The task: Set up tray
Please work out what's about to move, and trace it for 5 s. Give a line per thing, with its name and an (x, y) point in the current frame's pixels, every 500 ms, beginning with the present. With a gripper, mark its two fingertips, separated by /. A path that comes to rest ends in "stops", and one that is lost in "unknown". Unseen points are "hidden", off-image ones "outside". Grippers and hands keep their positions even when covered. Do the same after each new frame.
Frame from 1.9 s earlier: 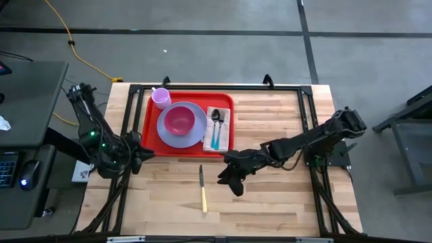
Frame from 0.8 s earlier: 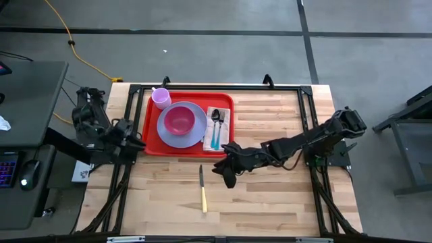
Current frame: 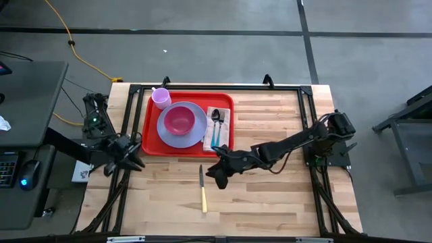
robot's left gripper: (145, 167)/(141, 171) (145, 175)/(141, 178) (142, 178)/(138, 182) (139, 181)/(134, 185) stops
robot's right gripper: (206, 174)/(207, 171) (201, 177)/(204, 173) (198, 188)/(202, 186) (193, 189)/(196, 187) (190, 190)/(193, 187) (187, 188)/(192, 185) (197, 189)/(203, 186) (193, 183)/(200, 180) (197, 190)/(203, 188) stops

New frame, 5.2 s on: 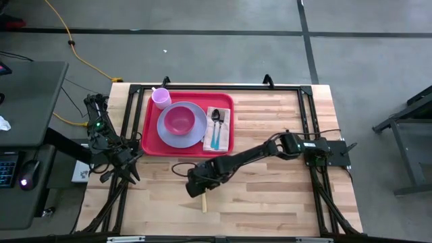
knife with pale yellow handle: (203, 189) (203, 189) (203, 189) (203, 189) (203, 189) (203, 189) (204, 188) (206, 188) (214, 186) (223, 185) (230, 183)
robot's right gripper: (199, 192)/(205, 189) (201, 192)/(206, 190) (202, 190)/(208, 188) (198, 189)/(204, 187) (197, 186)/(203, 185) (200, 186)/(204, 185) (202, 186)/(203, 185) (207, 185)/(208, 184) (216, 185)/(217, 185) (225, 183)/(226, 183) (230, 182)/(230, 181)

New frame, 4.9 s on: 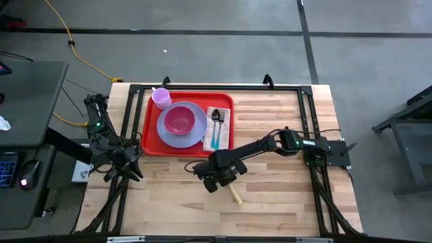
knife with pale yellow handle: (229, 183) (234, 181) (238, 179) (240, 178) (240, 178) (241, 178) (241, 178) (242, 178) (242, 178) (240, 169) (240, 169)
robot's left gripper: (143, 178)/(139, 181) (137, 183)/(132, 187) (139, 184)/(134, 187) (139, 184)/(134, 187) (139, 188)/(134, 191) (143, 185)/(138, 189) (149, 179)/(144, 182) stops
robot's right gripper: (230, 182)/(230, 182) (232, 180)/(233, 180) (240, 178)/(241, 177) (240, 180)/(242, 179) (241, 180)/(243, 179) (242, 180)/(243, 179) (243, 181)/(244, 180) (241, 181)/(244, 177) (240, 178)/(244, 174) (239, 171)/(243, 168) (240, 174)/(243, 170)

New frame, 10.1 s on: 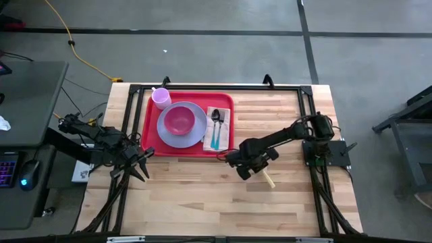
knife with pale yellow handle: (261, 167) (260, 160) (251, 148) (236, 134) (226, 129) stops
robot's right gripper: (261, 169)/(261, 169) (260, 167)/(260, 167) (255, 152)/(255, 152) (230, 135)/(231, 135) (224, 127)/(225, 127) (220, 129)/(220, 130) (223, 127)/(223, 127) stops

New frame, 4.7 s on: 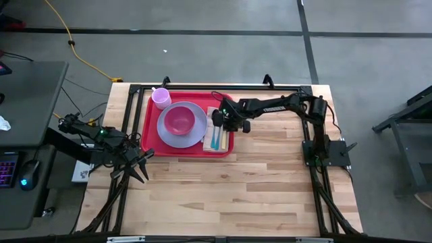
robot's left gripper: (148, 180)/(143, 183) (148, 180)/(143, 183) (145, 182)/(140, 185) (145, 182)/(140, 185) (147, 180)/(142, 184) (151, 177)/(146, 180) (153, 174)/(149, 178) (154, 172)/(150, 176) (156, 169)/(152, 173) (157, 165)/(153, 169) (158, 163)/(155, 167)
robot's right gripper: (222, 130)/(223, 131) (221, 130)/(223, 131) (220, 128)/(222, 129) (222, 125)/(224, 125) (227, 113)/(229, 113) (241, 109)/(244, 108) (244, 122)/(245, 121) (260, 122)/(261, 121) (266, 123)/(266, 122) (267, 126)/(267, 125) (267, 127)/(267, 126)

